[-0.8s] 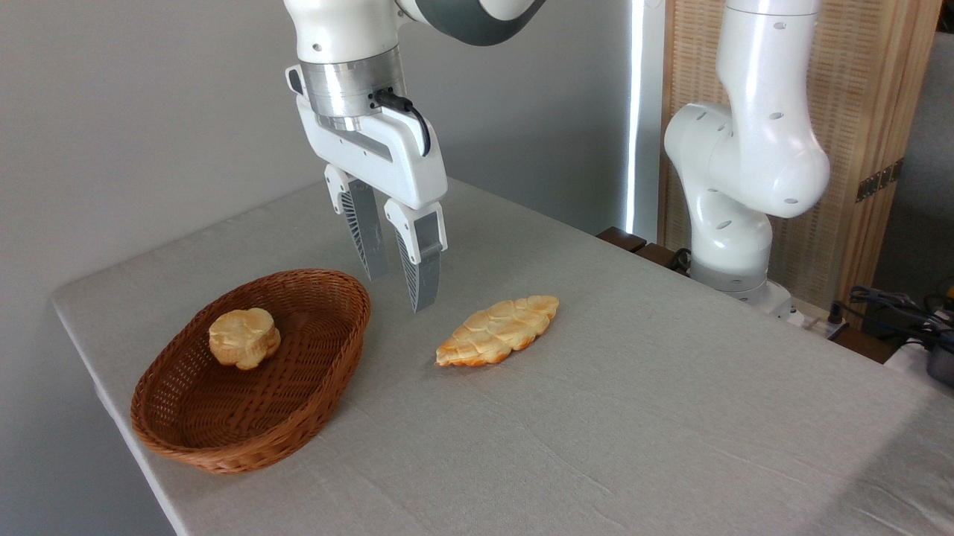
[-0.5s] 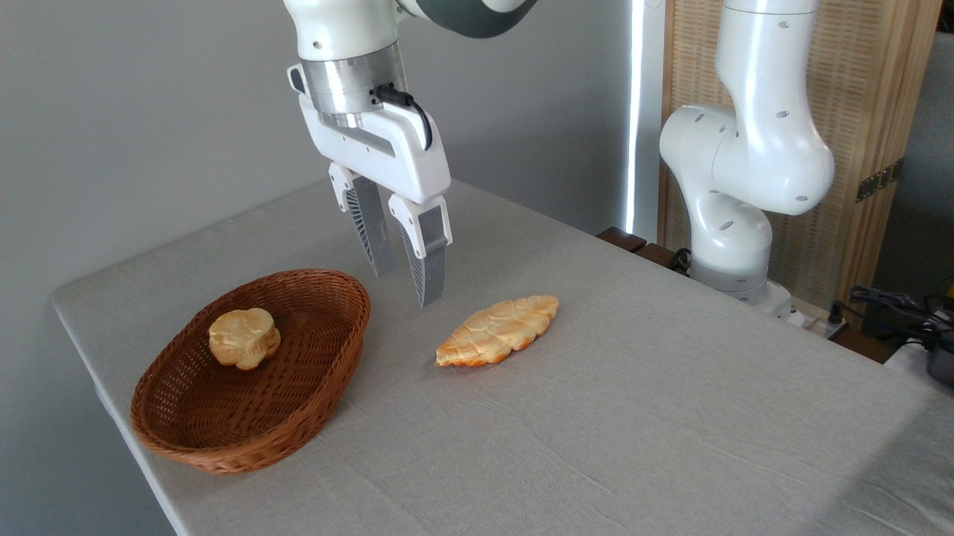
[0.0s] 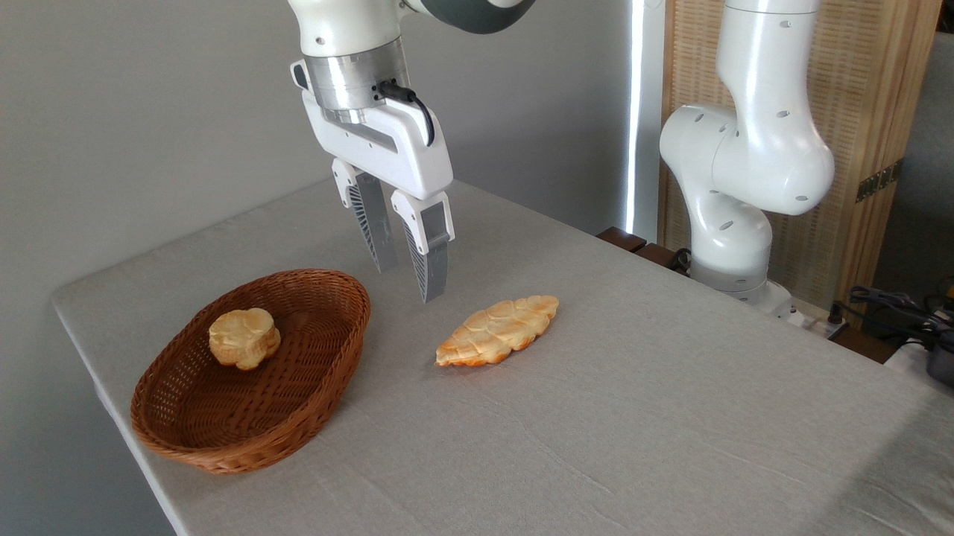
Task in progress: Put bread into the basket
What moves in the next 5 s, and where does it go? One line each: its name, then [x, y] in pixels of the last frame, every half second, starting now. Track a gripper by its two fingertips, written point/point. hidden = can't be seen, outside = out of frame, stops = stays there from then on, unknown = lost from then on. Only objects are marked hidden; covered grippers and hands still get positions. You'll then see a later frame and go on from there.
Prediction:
long braided bread: [498, 331] [498, 331] [498, 331] [498, 331] [492, 327] [463, 310] [435, 293] [358, 278] [270, 270] [263, 289] [263, 297]
robot gripper: [385, 272]/[428, 302] [434, 283]/[474, 314] [448, 299]/[486, 331] [460, 315]/[497, 346] [458, 322]/[493, 352] [428, 304]/[459, 332] [399, 286]/[426, 312] [326, 269]/[346, 294] [241, 259]/[257, 284] [234, 275]/[251, 306] [223, 279]/[246, 316]

